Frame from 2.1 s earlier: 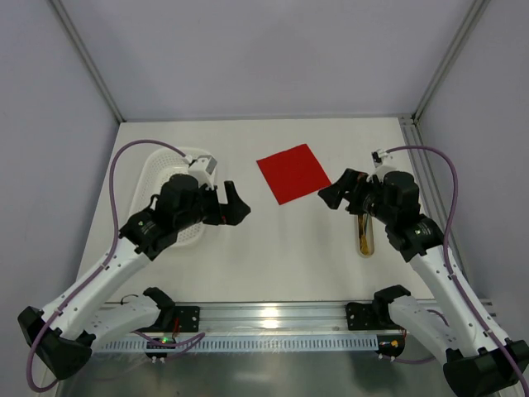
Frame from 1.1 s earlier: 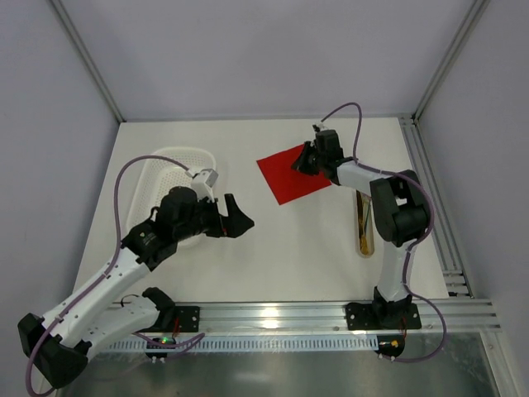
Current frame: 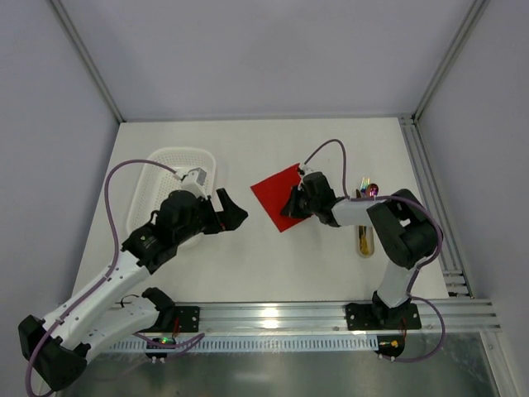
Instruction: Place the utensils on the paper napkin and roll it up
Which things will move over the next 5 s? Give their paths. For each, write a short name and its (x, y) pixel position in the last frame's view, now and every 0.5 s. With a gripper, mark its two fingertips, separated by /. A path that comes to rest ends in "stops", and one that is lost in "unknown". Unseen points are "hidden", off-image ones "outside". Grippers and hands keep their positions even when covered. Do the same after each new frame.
red paper napkin: (289, 197) (288, 213) (287, 224) stops
gold knife: (361, 222) (361, 222) (361, 222) (361, 222) (361, 222) (360, 222) (360, 222) (362, 219) (363, 215) (363, 210) (350, 203)
robot's left gripper: (221, 216)/(246, 213) (219, 221)/(245, 219) (218, 222)/(243, 222) (220, 225)/(245, 226) (220, 224)/(245, 225) (220, 223)/(245, 225) (221, 224)/(245, 225) (221, 224)/(245, 225) (225, 222)/(248, 223) (246, 214)/(268, 214) (245, 211)/(268, 211)
robot's right gripper: (282, 213)/(282, 213) (284, 241)/(285, 241) (329, 187)/(335, 187) (362, 211)/(370, 212) (360, 222)/(366, 223) (360, 226)/(366, 226) (361, 226)/(364, 226) (363, 220)/(366, 221) (363, 217)/(366, 218) (363, 215)/(366, 216) (357, 203)/(360, 203)

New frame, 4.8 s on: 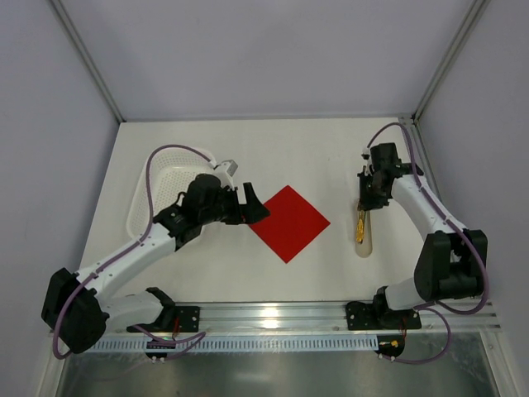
gold knife: (362, 207) (327, 194) (287, 204) (287, 203) (287, 205) stops
robot's left gripper: (246, 213)/(269, 212) (237, 209)/(262, 209) (219, 209)/(246, 209) (218, 209)/(245, 210) (218, 210)/(245, 210) (219, 210)/(245, 210) (249, 220)/(250, 220) (260, 231)/(261, 231) (264, 227)/(265, 227) (261, 227)/(264, 227) (266, 220)/(271, 219)
robot's right gripper: (360, 209)/(363, 210) (325, 199)/(327, 199) (287, 208)/(290, 208) (287, 206)/(289, 206) (287, 209)/(290, 209) stops

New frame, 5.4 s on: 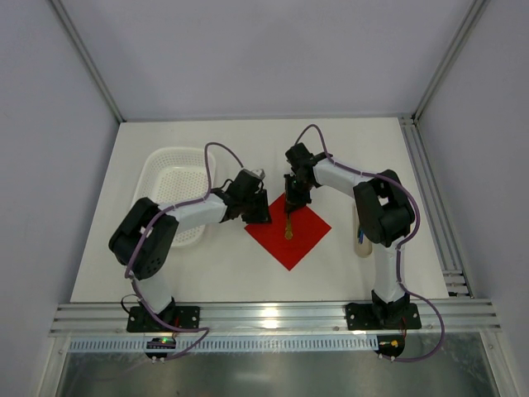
iridescent purple spoon: (365, 213) (365, 213) (365, 213) (365, 213) (365, 213) (366, 213) (366, 211) (366, 210) (346, 201) (290, 206) (284, 206)
robot's left gripper: (266, 222)/(271, 221) (265, 224)/(270, 224) (264, 222)/(272, 222) (260, 198)/(274, 200) (239, 218)/(255, 221) (239, 219)/(255, 222) (239, 219)/(255, 223) (239, 219)/(255, 223) (238, 219)/(254, 222) stops
robot's right gripper: (287, 212)/(289, 213) (288, 213)/(290, 213) (292, 211)/(297, 211) (362, 204)/(368, 206) (367, 214)/(370, 215) (365, 215)/(368, 216) (366, 217)/(366, 217) (365, 219)/(365, 219) (344, 205)/(344, 205) (288, 213)/(288, 213) (285, 211)/(286, 211)

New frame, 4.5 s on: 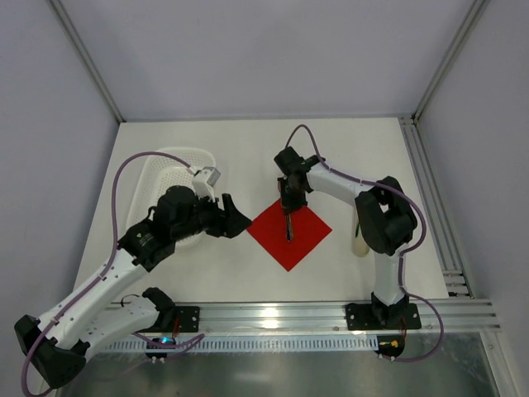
robot's right gripper: (287, 213)/(287, 213) (285, 212)/(286, 212) (285, 213)/(286, 213) (284, 212)/(286, 212) (332, 194)/(334, 194) (365, 214)/(368, 215) (360, 214)/(363, 215) stops

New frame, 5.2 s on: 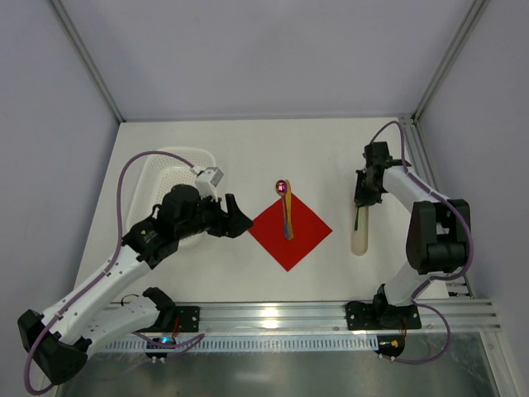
iridescent green fork: (359, 199) (313, 199) (291, 210) stops
robot's left gripper: (234, 219)/(252, 222) (234, 219)/(252, 222) (232, 218)/(251, 221) (232, 218)/(251, 221) (232, 218)/(251, 221) (241, 214)/(260, 216) (242, 217)/(261, 216) (229, 218)/(249, 219) (227, 220)/(247, 220) (226, 225)/(246, 225) (226, 234)/(245, 234)
robot's right gripper: (358, 206)/(358, 206) (309, 204)/(309, 204) (292, 217)/(292, 217) (291, 218)/(292, 218) (291, 218)/(293, 218) (283, 209)/(294, 209) (291, 219)/(312, 227) (297, 236)/(312, 253) (284, 248)/(297, 267) (283, 243)/(294, 263) (280, 230)/(292, 249)

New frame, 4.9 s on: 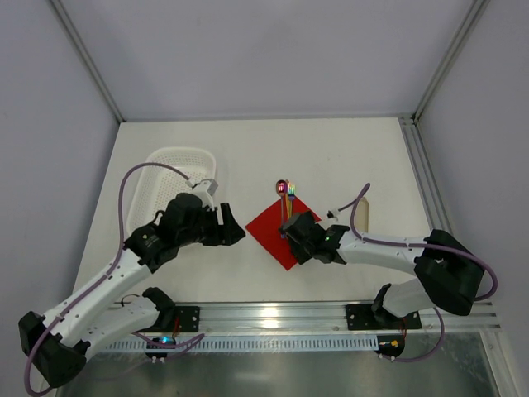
robot's left gripper: (226, 233)/(244, 233) (230, 238)/(248, 238) (231, 236)/(248, 236) (231, 237)/(248, 238) (234, 239)/(247, 239) (250, 244)/(257, 245) (268, 248)/(274, 249) (282, 242)/(288, 243) stops
robot's right gripper: (280, 230)/(291, 250) (282, 231)/(293, 251) (282, 250)/(294, 270) (281, 243)/(291, 263) (285, 227)/(295, 246) (285, 225)/(296, 243) (291, 227)/(301, 245) (301, 222)/(315, 235) (294, 215)/(299, 213) (290, 232)/(295, 230) (290, 232)/(295, 228)

